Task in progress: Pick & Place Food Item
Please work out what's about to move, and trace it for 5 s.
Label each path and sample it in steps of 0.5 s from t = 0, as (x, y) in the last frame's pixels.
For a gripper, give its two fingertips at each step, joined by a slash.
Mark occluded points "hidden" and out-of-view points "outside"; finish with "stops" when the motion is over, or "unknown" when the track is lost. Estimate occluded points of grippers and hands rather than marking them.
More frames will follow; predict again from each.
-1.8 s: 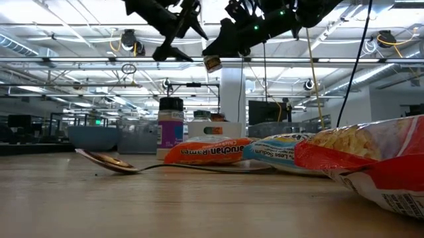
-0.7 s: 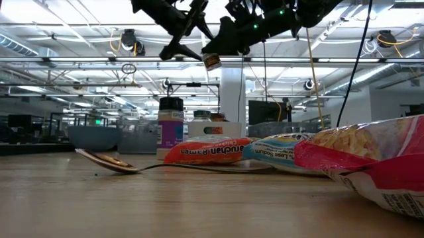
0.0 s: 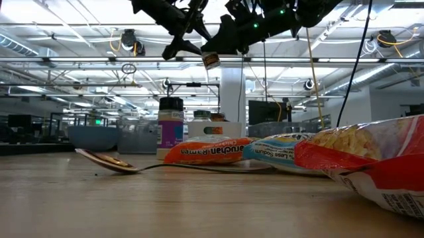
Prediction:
small spice jar: (210, 58) (211, 60) (213, 62) (215, 62) (217, 62) (215, 63) (207, 69) (202, 80) (200, 94) (197, 108) (197, 118)
robot's left gripper: (206, 54)/(214, 42) (206, 62)/(218, 43) (208, 66)/(219, 50) (210, 65)/(220, 50) (211, 63)/(218, 51) (211, 63)/(218, 51) (206, 66)/(213, 56) (191, 81)/(197, 75) (190, 105)/(196, 101) (196, 108)/(201, 105) (199, 115)/(204, 113)
robot's right gripper: (202, 52)/(207, 55) (202, 52)/(207, 54) (204, 57)/(209, 58) (204, 57)/(209, 58) (204, 57)/(209, 59) (205, 54)/(211, 58) (220, 57)/(228, 61) (233, 49)/(241, 60) (238, 55)/(246, 67) stops

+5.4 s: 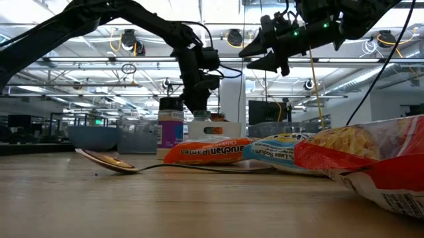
robot's left gripper: (200, 118)/(205, 117) (199, 127)/(204, 125) (199, 135)/(206, 134) (199, 138)/(206, 136) (198, 138)/(208, 136) (199, 118)/(208, 114) (199, 55)/(205, 46) (185, 28)/(187, 19) (149, 32)/(149, 19) (105, 53)/(102, 36) (54, 83)/(55, 60)
robot's right gripper: (239, 58)/(247, 69) (242, 64)/(250, 76) (242, 63)/(249, 75) (242, 64)/(250, 76) (242, 64)/(250, 76) (242, 64)/(250, 76) (241, 61)/(249, 72) (241, 57)/(248, 71) (242, 58)/(250, 72) (231, 49)/(237, 67) (202, 46)/(209, 68)

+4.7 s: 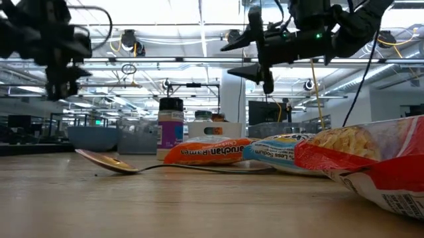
robot's left gripper: (90, 76)/(88, 56) (51, 75)/(55, 51) (72, 76)/(81, 51) (61, 101)/(78, 71) (57, 148)/(79, 120) (74, 157)/(96, 134) (72, 159)/(94, 136) (66, 166)/(89, 144) (77, 162)/(100, 141) (69, 174)/(93, 151) (71, 183)/(91, 165)
robot's right gripper: (220, 54)/(227, 74) (200, 40)/(207, 63) outside/(214, 27) outside/(220, 17) outside/(220, 15) outside/(220, 17) stops

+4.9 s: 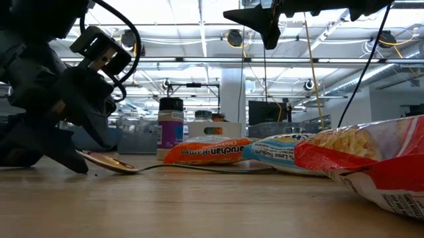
iridescent metal spoon: (172, 165) (163, 160) (154, 154) (127, 89) (173, 36) (197, 37) (209, 27) (201, 34) (204, 32) stops
robot's left gripper: (69, 184)/(93, 163) (91, 172)/(93, 170) (68, 154)/(70, 153) (65, 83)/(65, 82) (120, 33)/(120, 32) (153, 25)/(153, 24) (164, 16)/(164, 16) (160, 21)/(160, 20) (162, 20)/(162, 19) (163, 23)/(164, 19) (165, 24)/(168, 9)
robot's right gripper: outside/(220, 18) outside/(221, 19) outside/(221, 19) outside/(224, 13) outside/(216, 18) (206, 4)/(203, 39) (203, 22)/(204, 52) (204, 30)/(204, 47) (204, 39)/(204, 40) stops

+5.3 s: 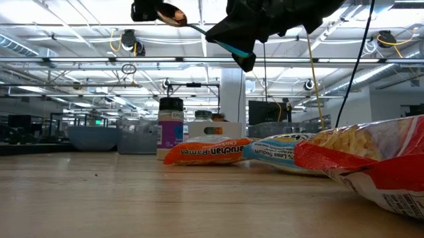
iridescent metal spoon: (202, 31) (207, 34) (216, 35) (227, 41) (240, 50) (257, 74) (270, 98) (280, 117) (282, 130) hidden hidden
robot's left gripper: (163, 21)/outside outside (150, 10)/outside (155, 29)/(158, 12) (155, 40)/(159, 30) (165, 31)/(170, 19) (179, 37)/(185, 23) stops
robot's right gripper: (204, 41)/(204, 41) (209, 42)/(209, 42) (215, 35)/(215, 35) (230, 46)/(230, 46) (241, 51)/(241, 51) (262, 83)/(262, 83) (278, 103)/(278, 103) (291, 129)/(291, 129) (289, 139)/(289, 139) (281, 146)/(281, 146) (279, 138)/(279, 138)

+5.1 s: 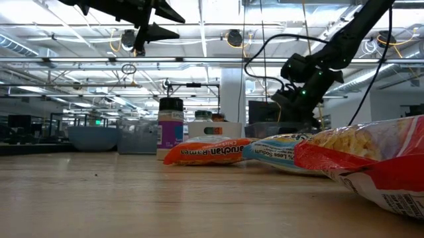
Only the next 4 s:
robot's left gripper: (180, 36)/(185, 21) (181, 35)/(185, 20) (181, 35)/(185, 20) (175, 31)/(179, 16) (150, 13)/outside (145, 15)/outside outside outside outside
robot's right gripper: (281, 141)/(281, 141) (282, 144)/(282, 144) (280, 143)/(282, 144) (263, 124)/(268, 129) (254, 84)/(258, 90) (246, 4)/(247, 13) outside outside outside/(238, 6)

